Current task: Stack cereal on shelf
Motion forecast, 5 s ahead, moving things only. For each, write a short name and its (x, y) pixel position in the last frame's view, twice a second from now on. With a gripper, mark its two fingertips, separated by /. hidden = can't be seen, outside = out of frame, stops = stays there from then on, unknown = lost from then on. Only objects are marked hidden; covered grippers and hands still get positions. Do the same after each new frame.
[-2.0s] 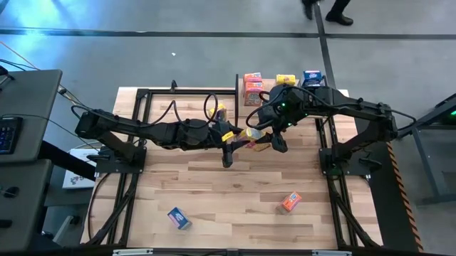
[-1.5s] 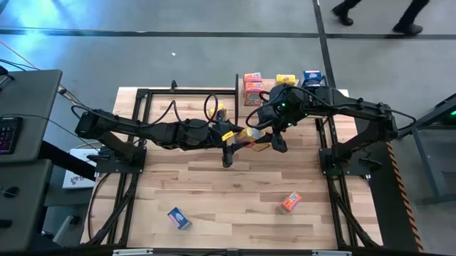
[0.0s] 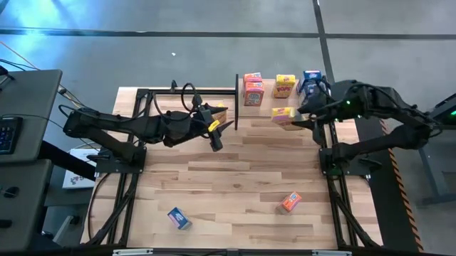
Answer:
yellow cereal box: (286, 118) (288, 117) (286, 111) (283, 106) (281, 103) (281, 102) stops
robot's left gripper: (228, 109)/(234, 120) (223, 110)/(229, 120) (221, 114)/(226, 123) (212, 109)/(218, 118) stops
robot's right gripper: (292, 122)/(292, 113) (293, 122)/(295, 114) (286, 115)/(291, 109) (284, 111)/(289, 106) (280, 109)/(286, 104) (279, 107)/(285, 103) (280, 108)/(286, 104) (281, 107)/(289, 102) (282, 106)/(291, 100) (285, 104)/(294, 97) (289, 98)/(299, 91)

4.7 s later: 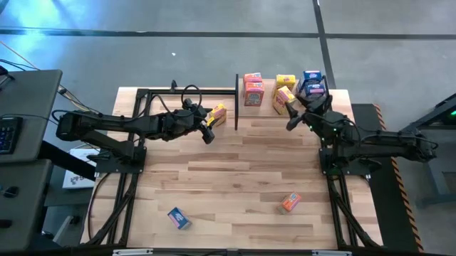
robot's right gripper: (285, 101)/(295, 95) (287, 104)/(295, 96) (277, 119)/(284, 112) (268, 119)/(277, 113) (270, 116)/(279, 111) (272, 113)/(281, 108) (276, 115)/(285, 110) (278, 110)/(288, 106) (278, 111)/(288, 106) (280, 113)/(288, 108) (282, 129)/(282, 119)

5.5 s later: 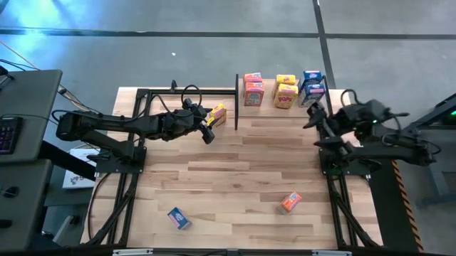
robot's right gripper: (314, 141)/(304, 127) (316, 139)/(308, 124) (312, 155)/(304, 143) (310, 172)/(301, 159) (303, 193)/(295, 180) (299, 208)/(292, 194) (296, 211)/(288, 198) (294, 209)/(287, 196) (293, 209)/(286, 197) (294, 207)/(287, 196) (295, 206)/(291, 199)

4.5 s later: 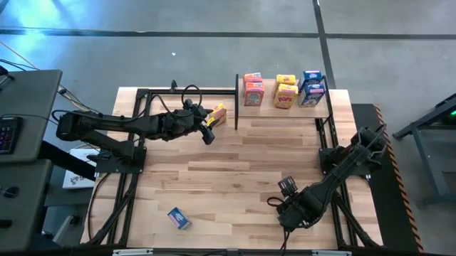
orange-red cereal box: hidden hidden hidden (250, 151) (245, 102) (247, 101) (249, 99) (251, 99) (253, 100) stops
robot's right gripper: (294, 207)/(288, 196) (295, 206)/(291, 199) (281, 197)/(278, 189) (260, 151)/(258, 143) (258, 103)/(258, 95) (261, 93)/(261, 84) (259, 101)/(259, 93) (255, 102)/(255, 94) (263, 104)/(264, 97) (262, 105)/(262, 98) (259, 105)/(259, 96)

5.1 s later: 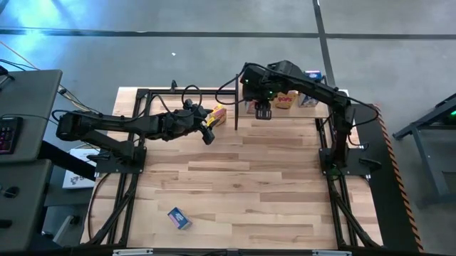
robot's left gripper: (213, 111)/(219, 119) (213, 111)/(219, 119) (213, 111)/(219, 119) (213, 111)/(219, 119) (213, 111)/(219, 119) (213, 111)/(219, 119) (214, 112)/(220, 120) (220, 141)/(219, 152) (209, 157)/(205, 169) (202, 159)/(198, 172) (200, 142)/(198, 155)
robot's right gripper: (258, 105)/(259, 97) (256, 105)/(256, 95) (256, 106)/(257, 92) (260, 103)/(260, 88) (264, 105)/(265, 89) (275, 110)/(277, 94) (276, 119)/(278, 102) stops

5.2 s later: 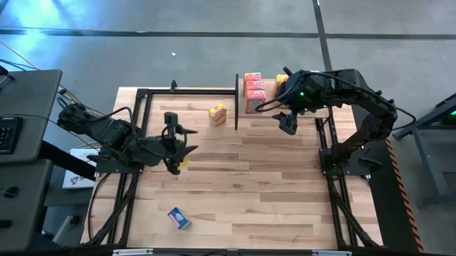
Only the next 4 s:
robot's left gripper: (198, 132)/(198, 145) (191, 159)/(189, 172) (180, 188)/(174, 201) (178, 200)/(171, 212) (177, 207)/(170, 218) (179, 208)/(173, 220) (180, 209)/(175, 221) (179, 215)/(174, 227) (180, 216)/(172, 230)

